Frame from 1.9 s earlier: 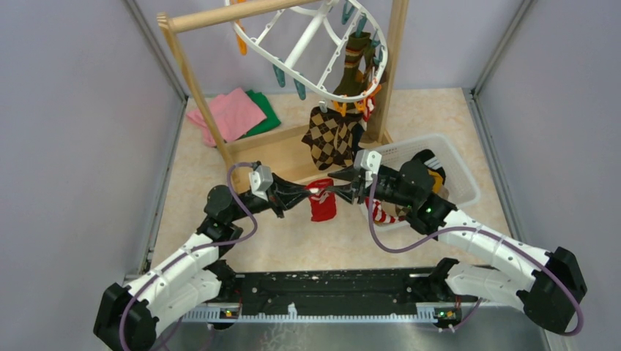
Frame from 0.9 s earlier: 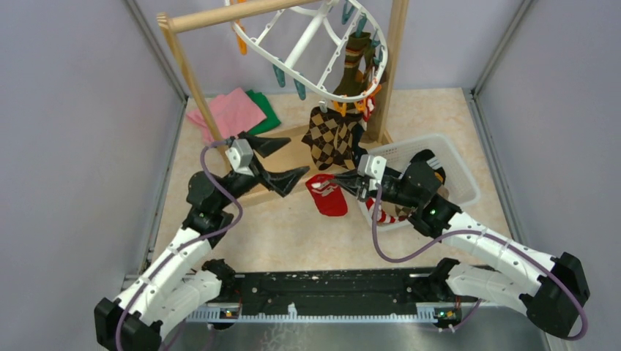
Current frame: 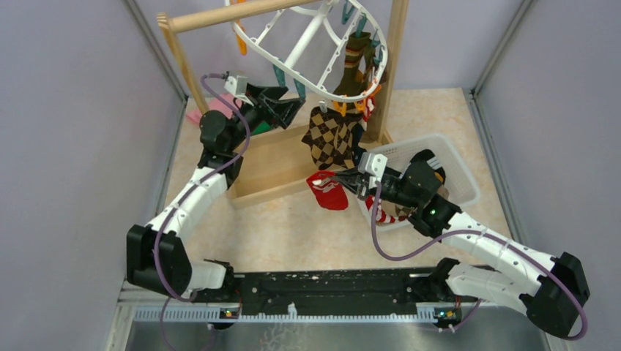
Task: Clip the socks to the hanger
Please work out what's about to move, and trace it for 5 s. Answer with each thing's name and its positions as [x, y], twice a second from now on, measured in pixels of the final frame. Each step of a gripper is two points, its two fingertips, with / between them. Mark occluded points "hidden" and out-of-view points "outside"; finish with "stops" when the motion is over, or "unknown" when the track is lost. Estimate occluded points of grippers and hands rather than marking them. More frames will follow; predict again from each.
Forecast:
robot's left gripper: [287, 87]/[303, 98] [289, 102]/[305, 115] [289, 106]/[307, 131] [287, 84]/[306, 103] [293, 81]/[310, 97] [293, 72]/[309, 86] [297, 71]/[312, 83] [299, 69]/[311, 79] [306, 74]/[311, 78] stops

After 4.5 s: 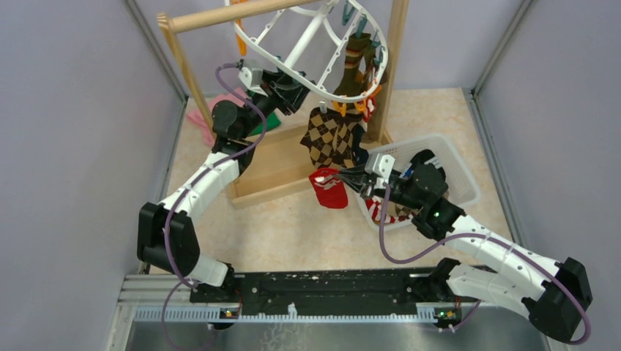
red sock with white pattern: [330, 189] [330, 189] [330, 188] [328, 186] [328, 185] [328, 185] [326, 182] [311, 163] [296, 143] [290, 130] [293, 126]
robot's left gripper: [304, 72]/[313, 80] [306, 73]/[312, 78] [308, 74]/[313, 79] [303, 71]/[308, 75] stops
robot's right gripper: [332, 171]/[332, 170] [332, 171]/[332, 170] [332, 170]/[333, 169] [329, 167]/[330, 166] [329, 165]/[330, 164] [329, 165]/[330, 164] [329, 165]/[330, 164] [317, 149]/[318, 149] [303, 121]/[304, 121] [297, 108]/[298, 107] [296, 104]/[297, 103]

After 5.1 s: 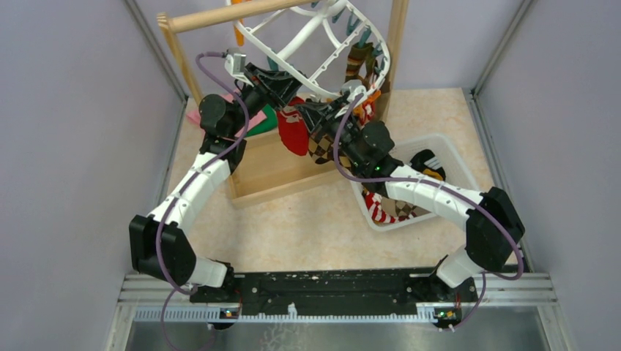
white round clip hanger: [312, 36] [311, 36] [310, 36] [309, 37] [309, 37] [308, 37] [305, 37] [304, 38] [303, 39] stops
robot's left gripper: [300, 71]/[303, 74] [299, 72]/[303, 75] [298, 74]/[301, 77] [299, 76]/[302, 79] [299, 76]/[302, 79] [300, 76]/[302, 80] [300, 78]/[303, 83] [301, 79]/[303, 84] [298, 76]/[302, 86] [293, 75]/[303, 95] [272, 93]/[289, 112]
robot's right gripper: [296, 103]/[296, 103] [294, 101]/[294, 100] [298, 104]/[299, 103] [302, 104]/[303, 103] [301, 104]/[302, 103] [301, 103]/[301, 103] [303, 100]/[304, 100] [304, 101]/[304, 100] [304, 100]/[305, 100] [306, 99]/[307, 98] [309, 104]/[313, 103]

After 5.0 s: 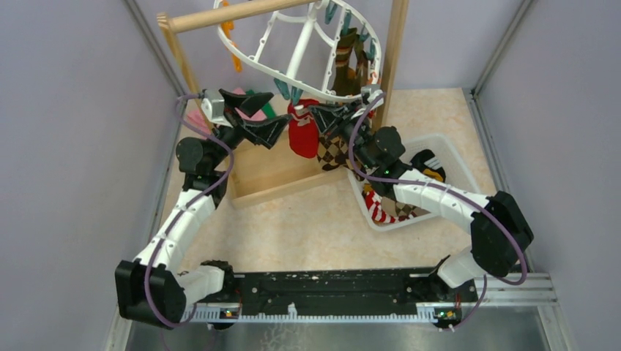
red and white striped sock: [377, 208] [377, 206] [376, 204] [376, 202] [375, 200] [374, 198] [374, 195] [373, 193] [372, 191] stops
robot's left gripper: [271, 93]/[289, 112] [266, 110]/[286, 127] [272, 161]/[289, 172] [286, 171]/[296, 172] [278, 172]/[293, 181] [276, 173]/[291, 183] [276, 173]/[291, 183] [279, 173]/[293, 185] [288, 177]/[297, 191] stops
robot's right gripper: [309, 104]/[313, 103] [307, 121]/[322, 113] [331, 161]/[355, 141] [370, 167]/[398, 161] [380, 176]/[392, 176] [382, 184]/[391, 185] [391, 165]/[392, 165] [400, 157]/[401, 157] [403, 151]/[406, 151] [390, 175]/[402, 173] [374, 170]/[387, 166]

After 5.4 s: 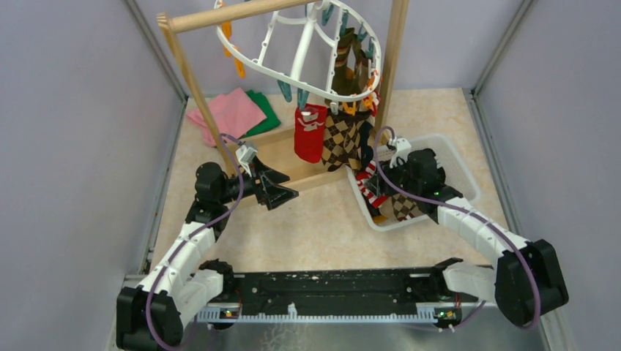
red and white striped sock: [371, 185] [372, 183] [374, 180] [376, 177] [377, 175] [379, 172] [380, 169] [382, 167] [384, 164] [385, 162] [387, 159]
robot's left gripper: [289, 177]/[298, 191] [289, 178]/[298, 191] [288, 171]/[298, 186] [288, 167]/[299, 182] stops
robot's right gripper: [365, 183]/[376, 180] [373, 182]/[374, 182] [415, 156]/[416, 156] [439, 162]/[442, 162] [410, 161]/[437, 158] [405, 195]/[425, 191] [414, 196]/[415, 196] [421, 160]/[422, 160] [427, 149]/[428, 149] [444, 153]/[445, 153] [403, 175]/[404, 175]

